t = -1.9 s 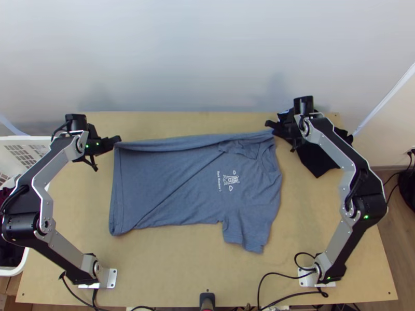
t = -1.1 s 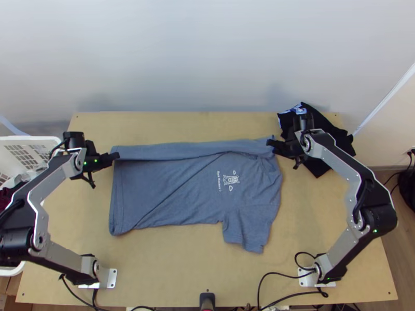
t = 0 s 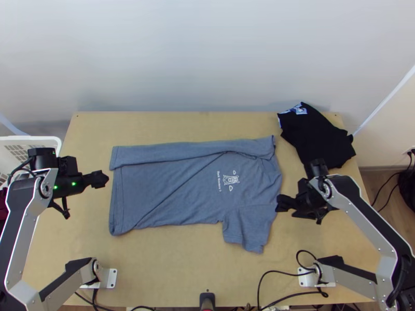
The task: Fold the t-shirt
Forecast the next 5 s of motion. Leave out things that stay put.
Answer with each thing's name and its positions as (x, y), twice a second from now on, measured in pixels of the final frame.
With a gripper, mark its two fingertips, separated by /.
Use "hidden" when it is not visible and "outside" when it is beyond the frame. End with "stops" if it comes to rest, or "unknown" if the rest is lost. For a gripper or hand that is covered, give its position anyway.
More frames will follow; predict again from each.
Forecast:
blue t-shirt: (198, 187) (198, 187) (198, 187) (198, 187) (198, 187) (198, 187) (198, 186) (197, 182) (195, 172) (193, 165) (193, 164)
robot's left gripper: (101, 179)/(101, 179) (100, 181)/(100, 181) (101, 187)/(101, 187) (104, 228)/(104, 228) (116, 232)/(116, 232) (111, 229)/(111, 229) (105, 214)/(105, 214) (93, 207)/(114, 215) (89, 177)/(112, 183) (97, 155)/(118, 158) (103, 141)/(123, 142)
robot's right gripper: (284, 212)/(284, 212) (278, 210)/(278, 210) (274, 212)/(274, 212) (272, 211)/(272, 211) (272, 211)/(272, 211) (276, 210)/(276, 210) (277, 203)/(277, 203) (281, 196)/(281, 196) (277, 171)/(277, 171) (270, 148)/(270, 148) (265, 134)/(265, 134)

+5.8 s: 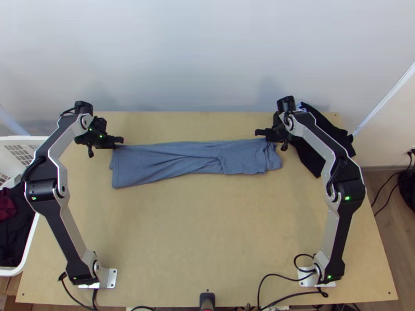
blue t-shirt: (192, 161) (192, 161) (192, 161) (192, 161) (192, 161) (194, 161) (170, 164) (165, 163) (183, 160) (188, 159) (191, 158)
robot's left gripper: (112, 146)/(118, 146) (112, 146)/(112, 146) (104, 141)/(104, 141) (111, 159)/(111, 159) (119, 160)/(119, 160) (135, 163)/(135, 163) (88, 174)/(88, 174) (125, 158)/(125, 158) (170, 148)/(170, 148) (192, 143)/(192, 143) (217, 146)/(217, 146)
robot's right gripper: (268, 138)/(268, 138) (267, 138)/(267, 138) (267, 116)/(267, 116) (274, 95)/(274, 95) (278, 84)/(278, 84) (284, 83)/(284, 83) (287, 83)/(287, 83) (285, 86)/(285, 86) (290, 97)/(290, 97) (296, 110)/(296, 110) (291, 131)/(291, 131)

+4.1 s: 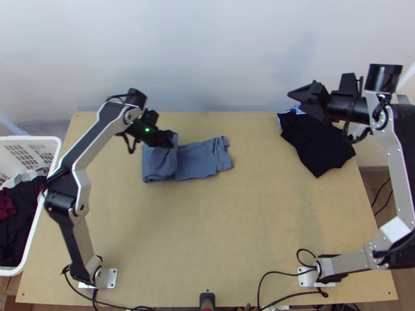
blue t-shirt: (184, 159) (189, 159) (192, 158) (196, 161) (196, 161) (196, 161) (195, 160) (190, 159) (201, 148) (239, 119) (284, 92)
robot's left gripper: (175, 147)/(175, 147) (196, 142)/(196, 142) (223, 143)/(223, 143) (220, 122)/(220, 122) (156, 85)/(156, 85) (58, 62)/(58, 62) (4, 70)/(4, 70) outside outside stops
robot's right gripper: (293, 98)/(293, 98) (295, 114)/(295, 114) (284, 141)/(284, 141) (266, 154)/(266, 154) (241, 158)/(241, 158) (239, 150)/(239, 150) (226, 154)/(226, 154) (204, 151)/(204, 151) (209, 143)/(209, 143) (240, 100)/(240, 100) (299, 68)/(299, 68)

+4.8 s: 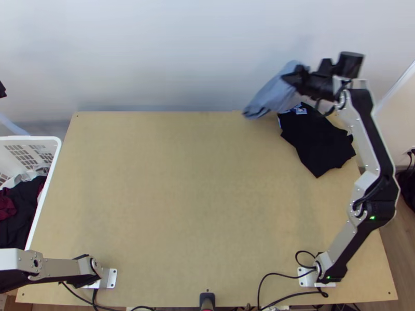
blue t-shirt: (278, 93) (293, 91) (304, 95) (308, 110) (310, 123) (312, 131) (314, 133) (316, 134) stops
robot's right gripper: (281, 74)/(281, 74) (325, 57)/(325, 57) (315, 76)/(315, 76) (327, 101)/(327, 101) (334, 125)/(334, 125) (339, 138)/(339, 138) (370, 131)/(370, 131) (355, 110)/(355, 110) (338, 134)/(338, 134) (332, 98)/(332, 98) (305, 113)/(305, 113)

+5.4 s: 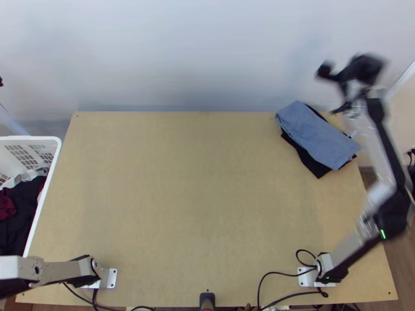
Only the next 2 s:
robot's left gripper: outside outside (6, 179)/(6, 179) (62, 191)/(62, 191) (65, 191)/(65, 191)
robot's right gripper: (341, 60)/(341, 60) outside (382, 160)/(382, 160) (322, 184)/(322, 184) (323, 186)/(323, 186)

